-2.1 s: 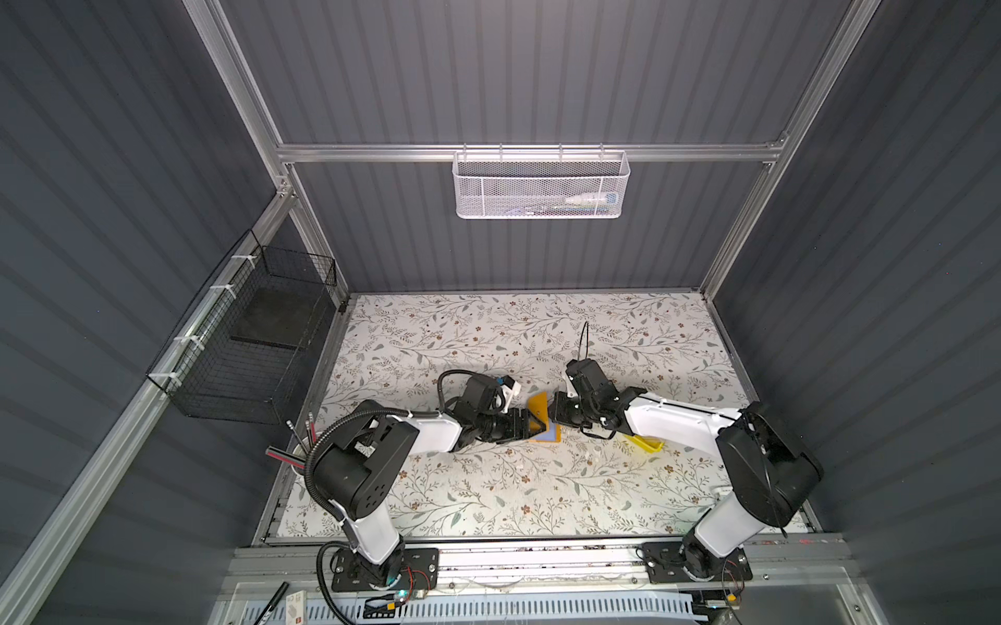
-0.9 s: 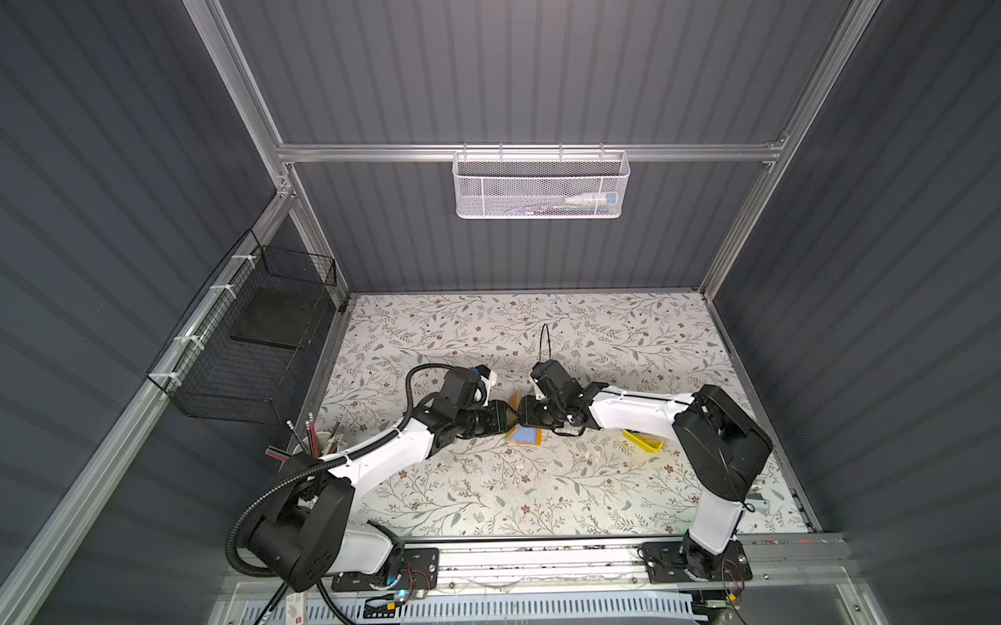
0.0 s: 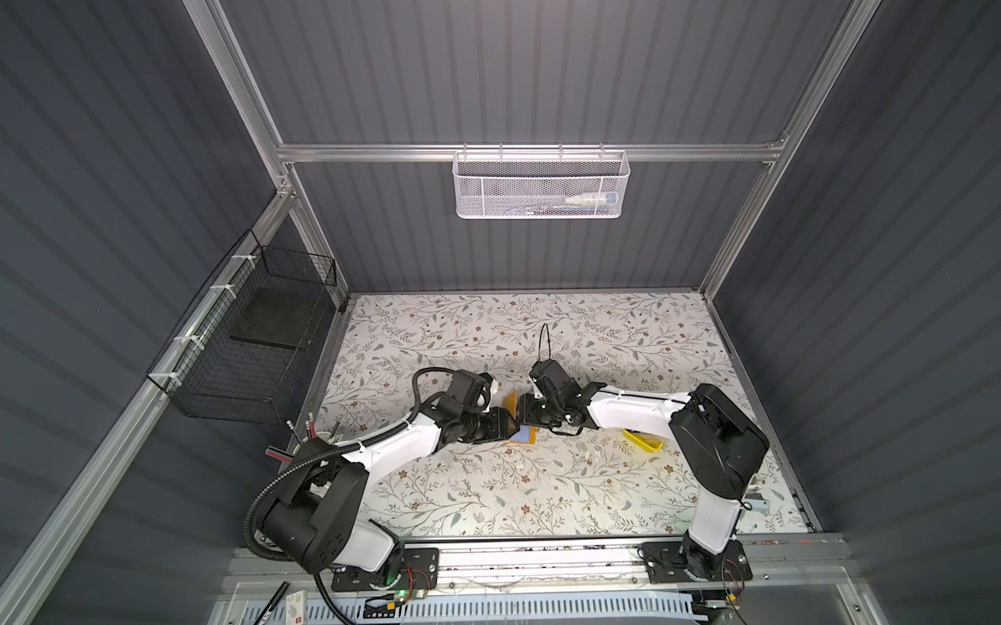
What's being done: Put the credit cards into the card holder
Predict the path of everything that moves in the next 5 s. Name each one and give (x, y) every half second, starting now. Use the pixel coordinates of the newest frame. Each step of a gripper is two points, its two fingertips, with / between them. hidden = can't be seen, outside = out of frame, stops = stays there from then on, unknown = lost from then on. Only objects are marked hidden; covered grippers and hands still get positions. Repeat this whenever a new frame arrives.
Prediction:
orange card holder with blue sleeves: (521, 422) (521, 422) (521, 422) (534, 422) (549, 430) (548, 433) (546, 435) (548, 433) (558, 431) (576, 434) (581, 436)
left gripper: (519, 428)/(518, 422) (521, 425)/(519, 419) (516, 423)/(515, 417) (519, 421)/(518, 415) (527, 432)/(525, 426) (527, 437)/(526, 431) (532, 421)/(529, 415) (533, 421)/(530, 415) (532, 424)/(530, 419) (539, 428)/(538, 423) (548, 424)/(547, 419)
right gripper: (518, 414)/(518, 406) (516, 411)/(516, 403) (515, 411)/(515, 403) (524, 412)/(524, 405) (532, 417)/(532, 411) (532, 423)/(532, 416) (531, 426)/(531, 420) (536, 426)/(536, 419) (544, 421)/(544, 415) (551, 421)/(551, 415) (562, 423)/(562, 417)

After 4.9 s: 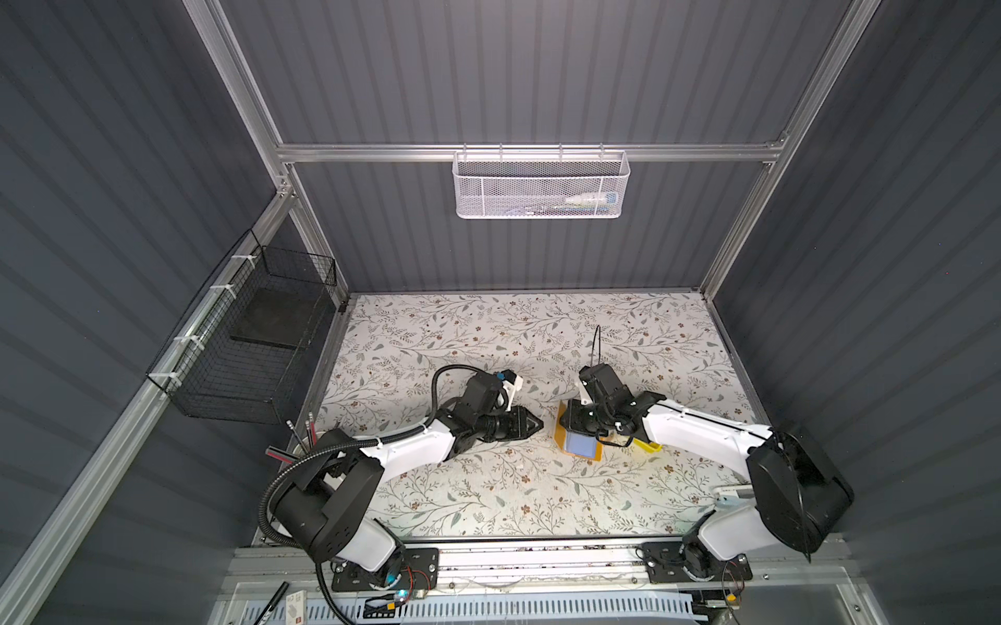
orange card holder with blue sleeves: (580, 436) (583, 438) (572, 434) (570, 434) (568, 433) (568, 433) (563, 434) (551, 431) (539, 428) stops
left gripper: (544, 425)/(543, 420) (565, 419)/(563, 414) (557, 422)/(555, 416) (553, 428)/(552, 422) (550, 433)/(548, 427) (546, 435)/(545, 429) (541, 442)/(539, 436) (534, 442)/(532, 435) (529, 433)/(527, 427) stops
right gripper: (560, 422)/(560, 416) (568, 427)/(568, 420) (557, 427)/(557, 419) (563, 427)/(563, 420) (572, 430)/(572, 422) (586, 437)/(586, 427) (584, 438)/(584, 429) (570, 434)/(570, 426) (558, 431)/(558, 423) (555, 424)/(555, 416) (547, 426)/(547, 418)

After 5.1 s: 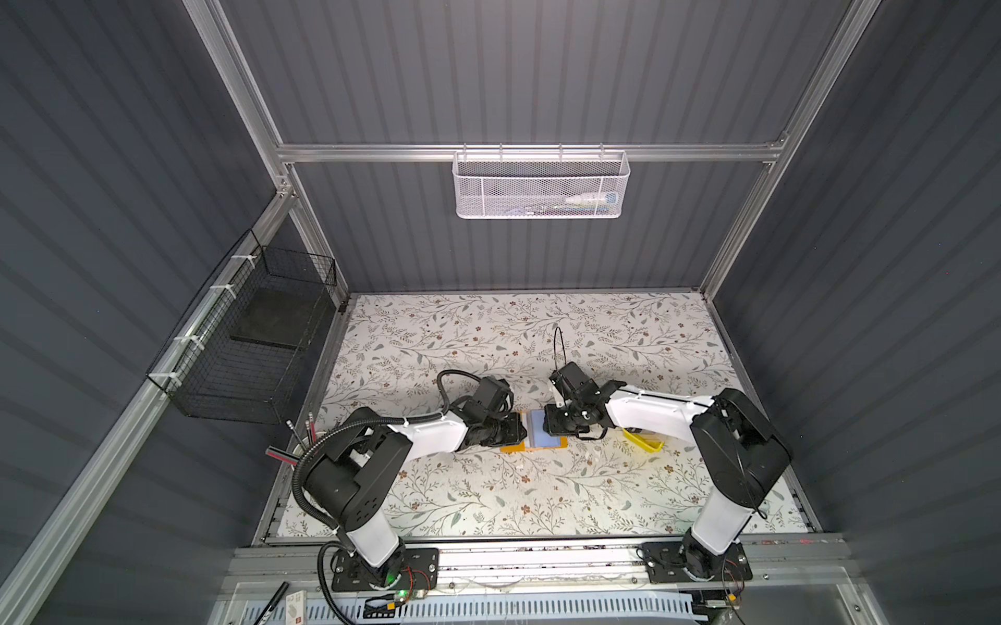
yellow tray of cards: (644, 423) (644, 423) (644, 423) (644, 423) (644, 423) (644, 423) (644, 423) (644, 421) (639, 416) (633, 413) (627, 409)
left gripper: (527, 436)/(526, 430) (527, 436)/(526, 430) (532, 436)/(530, 431) (540, 417)/(538, 412) (546, 399)/(543, 395) (547, 403)/(544, 398) (547, 405)/(544, 400) stops
right gripper: (544, 427)/(544, 419) (547, 428)/(547, 420) (551, 430)/(551, 422) (572, 418)/(572, 409) (618, 418)/(619, 406) (638, 425)/(643, 411) (636, 427)/(642, 411) (634, 426)/(639, 408) (632, 419)/(635, 401) (630, 410)/(632, 394) (627, 403)/(627, 389)

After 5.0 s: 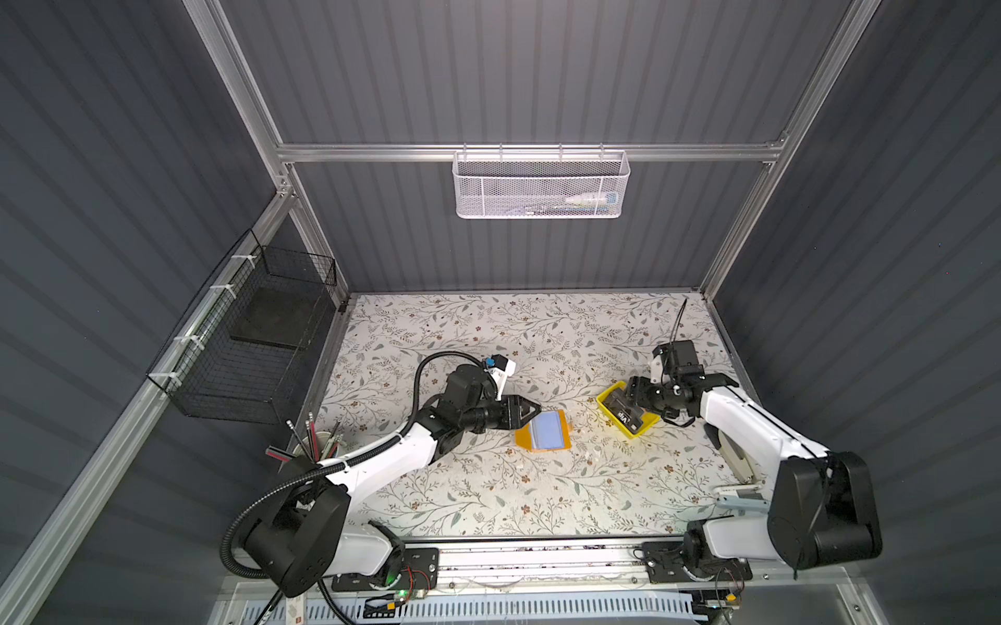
yellow tray of cards: (627, 409) (627, 409) (627, 409) (627, 409) (627, 409) (627, 411) (619, 404) (596, 387) (570, 380) (557, 379) (555, 377)
right gripper: (629, 402)/(629, 387) (604, 425)/(604, 414) (605, 431)/(605, 420) (608, 430)/(608, 419) (610, 423)/(610, 411) (610, 427)/(610, 414) (599, 411)/(596, 399) (578, 392)/(573, 381) (556, 386)/(549, 374) (546, 388)/(541, 375) (553, 382)/(552, 369)

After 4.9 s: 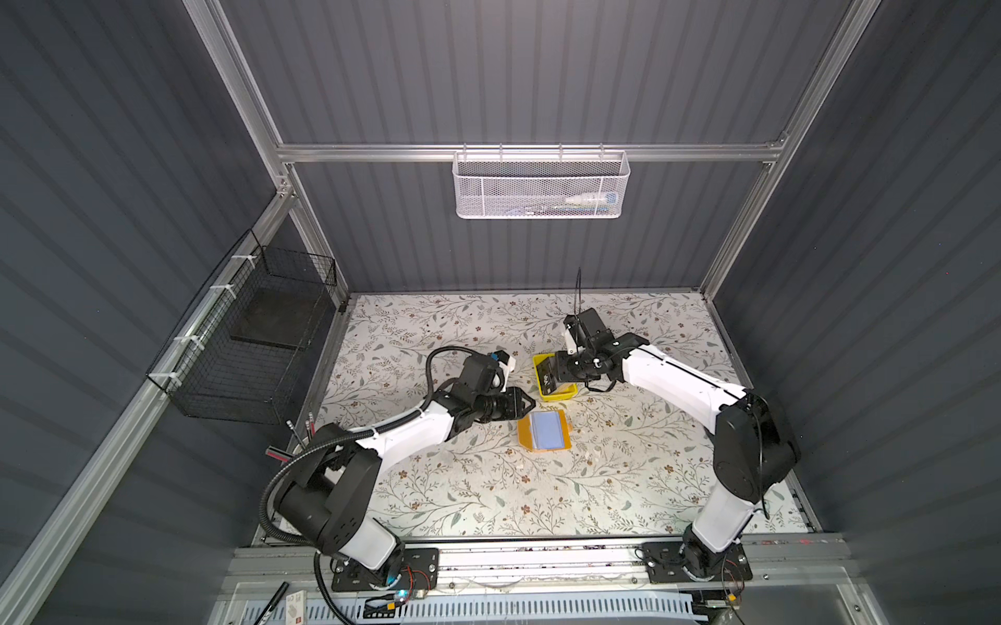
left gripper: (536, 405)/(533, 400) (544, 386)/(543, 377) (544, 386)/(543, 377) (544, 393)/(542, 384) (543, 402)/(541, 393) (541, 396)/(538, 384) stops
right gripper: (549, 381)/(547, 367) (569, 387)/(569, 378) (572, 390)/(572, 380) (569, 392)/(569, 383) (565, 393)/(565, 384) (559, 389)/(559, 379) (550, 390)/(549, 379) (543, 390)/(541, 377) stops

